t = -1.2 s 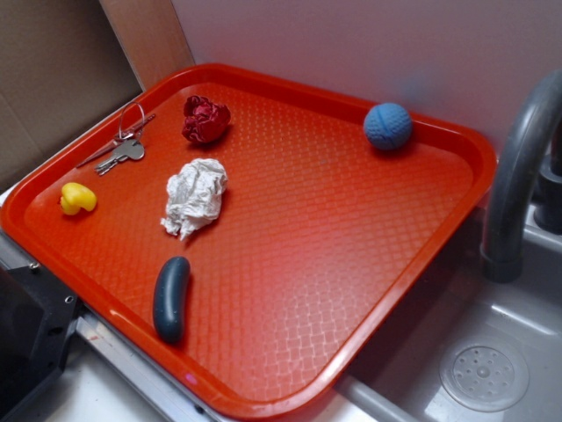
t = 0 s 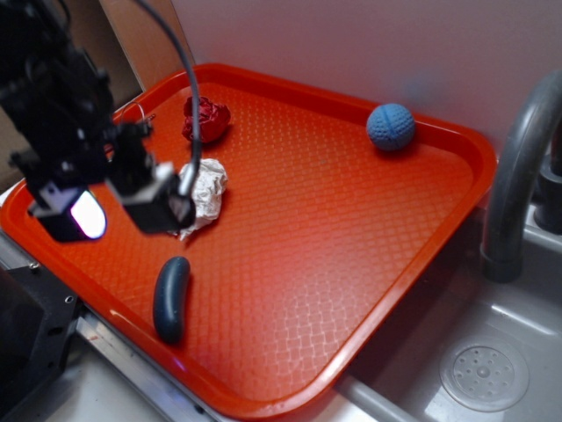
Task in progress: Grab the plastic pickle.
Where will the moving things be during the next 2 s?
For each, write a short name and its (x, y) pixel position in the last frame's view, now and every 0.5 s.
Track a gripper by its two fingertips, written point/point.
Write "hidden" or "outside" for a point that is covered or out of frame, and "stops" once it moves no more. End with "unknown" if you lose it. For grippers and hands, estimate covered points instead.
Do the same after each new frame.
dark green plastic pickle: (170, 299) (169, 296) (162, 292) (153, 268) (127, 166)
robot's right gripper: (105, 228)/(171, 219) (134, 287)/(192, 289) (151, 286)/(202, 285) (154, 284)/(190, 287) (151, 142)/(171, 159)

